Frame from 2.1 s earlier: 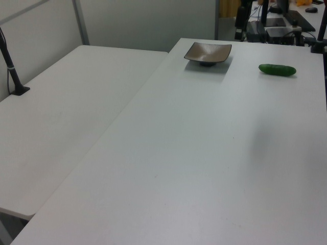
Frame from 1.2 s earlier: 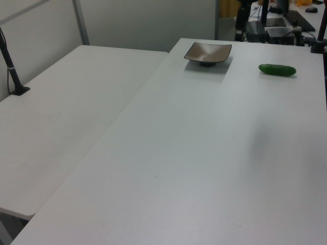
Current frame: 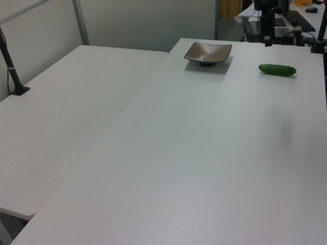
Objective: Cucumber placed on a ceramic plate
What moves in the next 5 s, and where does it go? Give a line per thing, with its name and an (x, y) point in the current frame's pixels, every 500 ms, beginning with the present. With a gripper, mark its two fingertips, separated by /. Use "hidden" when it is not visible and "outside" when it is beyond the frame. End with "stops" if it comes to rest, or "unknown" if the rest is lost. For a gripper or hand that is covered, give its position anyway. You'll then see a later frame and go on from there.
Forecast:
green cucumber: (277, 70) (277, 70) (277, 70) (277, 70) (277, 70) (277, 70) (277, 70) (278, 68) (274, 52) (265, 40) (251, 37)
gripper: (273, 39)/(269, 46) (284, 41)/(283, 49) (282, 42)/(280, 51) (282, 49)/(278, 58) (279, 58)/(275, 68) (280, 65)/(275, 75) (279, 69)/(276, 77) (280, 70)/(278, 74) (276, 53)/(274, 57) (266, 40)/(265, 44) (252, 41)/(250, 44)

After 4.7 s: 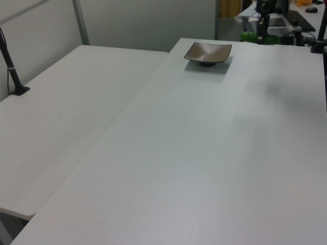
green cucumber: (260, 38) (242, 36) (223, 33) (213, 38) (207, 48) (204, 54) stops
gripper: (262, 41)/(260, 44) (242, 38)/(240, 42) (222, 34)/(219, 38) (213, 39)/(209, 44) (209, 46)/(205, 51) (212, 42)/(204, 53) (211, 28)/(203, 40) (215, 21)/(207, 30) (240, 12)/(230, 16) (260, 12)/(251, 17) (257, 29)/(250, 36)

